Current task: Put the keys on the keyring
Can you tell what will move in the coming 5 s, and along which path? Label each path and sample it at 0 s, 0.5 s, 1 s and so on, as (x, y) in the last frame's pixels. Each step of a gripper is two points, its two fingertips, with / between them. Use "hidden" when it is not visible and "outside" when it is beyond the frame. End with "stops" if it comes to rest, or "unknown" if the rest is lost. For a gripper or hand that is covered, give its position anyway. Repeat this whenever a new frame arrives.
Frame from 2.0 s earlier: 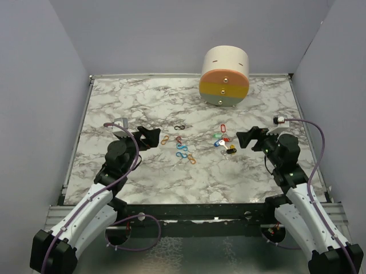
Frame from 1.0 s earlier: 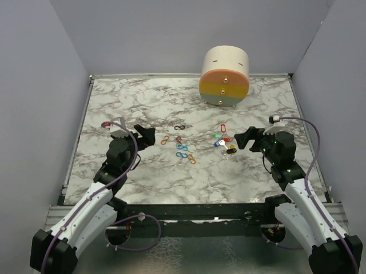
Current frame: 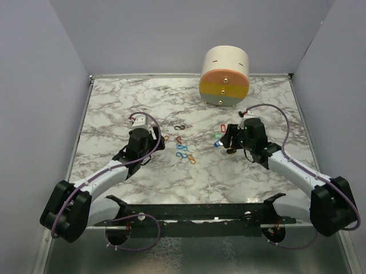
robot's left gripper: (149, 140)/(163, 138) (148, 139)/(163, 138) (147, 139)/(162, 137) (147, 138)/(161, 137) (147, 139)/(161, 137) (148, 138)/(162, 136) (153, 141)/(167, 141) (157, 140)/(170, 142) (159, 139)/(169, 140) (161, 139)/(168, 140) (164, 138)/(165, 139)
robot's right gripper: (221, 139)/(231, 139) (221, 139)/(226, 139) (221, 139)/(224, 139) (221, 138)/(223, 138) (223, 136)/(223, 136) (226, 132)/(226, 132) (226, 129)/(226, 129) stops

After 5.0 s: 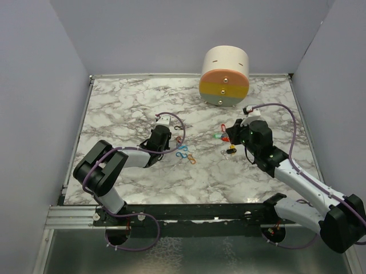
robot's left gripper: (164, 138)/(165, 139) (168, 137)/(168, 137) (187, 135)/(187, 135) (191, 138)/(192, 138) (199, 137)/(199, 137) (202, 138)/(203, 138) stops
robot's right gripper: (227, 129)/(227, 129) (224, 133)/(224, 133) (214, 139)/(214, 139) (207, 143)/(207, 142) (206, 143)/(206, 143) (206, 142)/(206, 141) (207, 141)/(207, 141) (207, 141)/(207, 141) (206, 141)/(207, 140) (205, 141)/(206, 141) (205, 143)/(205, 143)

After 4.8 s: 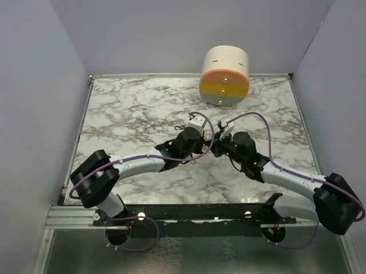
key with blue tag: (206, 148) (206, 150) (205, 150) hidden hidden hidden (240, 118) (244, 121) (245, 124) stops
orange S-shaped clip: (205, 140) (205, 140) (204, 140) hidden hidden hidden hidden hidden hidden (246, 122) (246, 122)
robot's left gripper: (204, 141)/(204, 141) (203, 140)/(204, 141) (203, 140)/(203, 140) (202, 139)/(203, 140) (191, 135)/(203, 137) (177, 133)/(198, 136) stops
robot's right gripper: (205, 142)/(205, 142) (204, 144)/(205, 144) (203, 146)/(203, 146) (203, 146)/(203, 146) (202, 148)/(202, 147) (214, 131)/(215, 131) (243, 112)/(244, 112) (247, 115)/(248, 115) (247, 116)/(248, 116) (239, 116)/(253, 119) (231, 139)/(241, 141)

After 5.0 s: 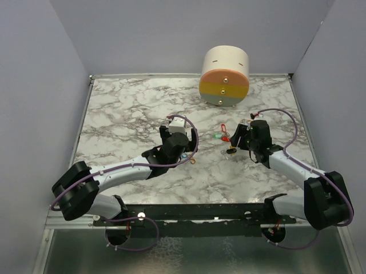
key with yellow tag: (232, 148) (232, 148) (232, 148) (232, 148) (232, 148) (231, 146) (229, 142) (228, 139) (223, 141) (217, 147) (218, 146)
robot's left gripper: (175, 135)/(195, 137) (175, 135)/(195, 137) (175, 135)/(195, 137) (175, 135)/(195, 137) (175, 135)/(195, 137) (174, 135)/(195, 138) (174, 136)/(194, 138) (174, 136)/(194, 138) (173, 139)/(192, 141) (169, 141)/(187, 141) (171, 141)/(186, 141)
robot's right gripper: (231, 139)/(241, 141) (230, 144)/(237, 146) (229, 145)/(235, 146) (229, 145)/(233, 146) (230, 145)/(231, 146) (229, 146)/(231, 146) (229, 144)/(229, 144) (231, 134)/(231, 134) (223, 138)/(224, 138) (219, 142)/(219, 142) (219, 141)/(220, 141)

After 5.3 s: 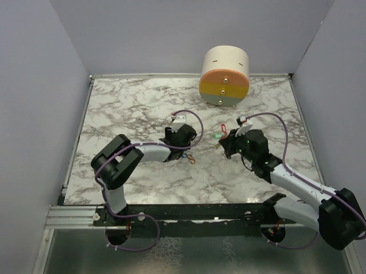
key with yellow tag: (218, 146) (218, 146) (218, 146) (215, 150) (211, 150) stops
red S-shaped clip: hidden hidden hidden hidden (204, 140) (206, 142) (207, 144) stops
robot's left gripper: (173, 140)/(185, 141) (178, 140)/(180, 140) (179, 140)/(180, 140) (183, 137)/(183, 137) (198, 139)/(198, 139) (204, 144)/(205, 144) (206, 145)/(207, 145) stops
robot's right gripper: (220, 140)/(220, 140) (220, 140)/(220, 140) (220, 140)/(221, 140) (215, 145)/(215, 145) (211, 146)/(211, 146) stops

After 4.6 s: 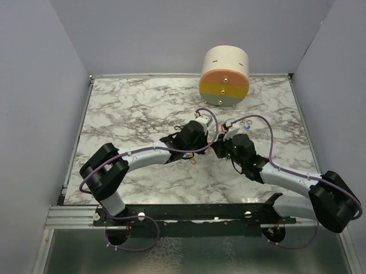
key with yellow tag: (209, 150) (209, 150) (212, 149) (213, 148) (216, 148) (230, 141) (243, 137) (247, 144) hidden hidden hidden
robot's left gripper: (207, 146)/(208, 146) (208, 146)/(208, 146) (208, 146)/(209, 147) (200, 141)/(213, 147) (186, 136)/(205, 141) (183, 137)/(202, 141) stops
robot's right gripper: (211, 144)/(211, 144) (212, 143)/(212, 143) (213, 143)/(214, 143) (215, 142)/(216, 142) (218, 142)/(218, 142) (238, 128)/(238, 128) (252, 129)/(253, 129) (247, 130)/(258, 133) (232, 135)/(241, 136) (222, 148)/(229, 149) (221, 149)/(228, 150)

